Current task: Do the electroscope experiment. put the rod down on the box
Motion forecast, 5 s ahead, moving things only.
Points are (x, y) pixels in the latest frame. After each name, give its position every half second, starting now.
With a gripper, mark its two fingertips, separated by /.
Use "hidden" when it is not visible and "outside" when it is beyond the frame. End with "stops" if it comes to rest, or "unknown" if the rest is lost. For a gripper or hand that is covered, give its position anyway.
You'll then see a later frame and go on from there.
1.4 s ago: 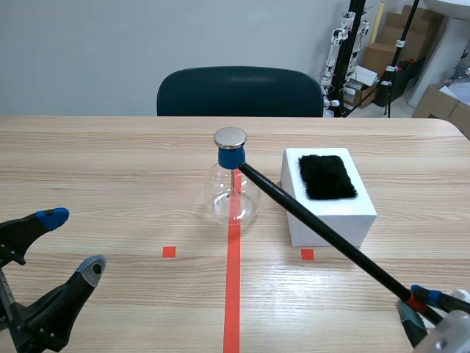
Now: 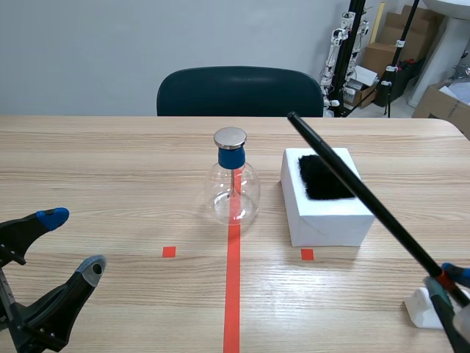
black rod with red band: (384, 213) (440, 145) (460, 139) (437, 184) (421, 219) (410, 236) (410, 240) (410, 240) (406, 244) stops
robot's right gripper: (432, 281)/(442, 274) outside outside (450, 220)/(459, 219) (428, 235)/(436, 234) (404, 254)/(411, 254) (412, 247)/(419, 247) (402, 251)/(426, 251) (380, 246)/(445, 245) (379, 241)/(441, 239) (382, 231)/(440, 215)

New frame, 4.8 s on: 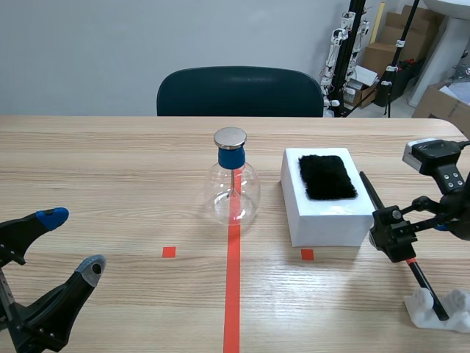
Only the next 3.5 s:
robot's right gripper: (375, 235)/(433, 223) (386, 230)/(445, 213) stops

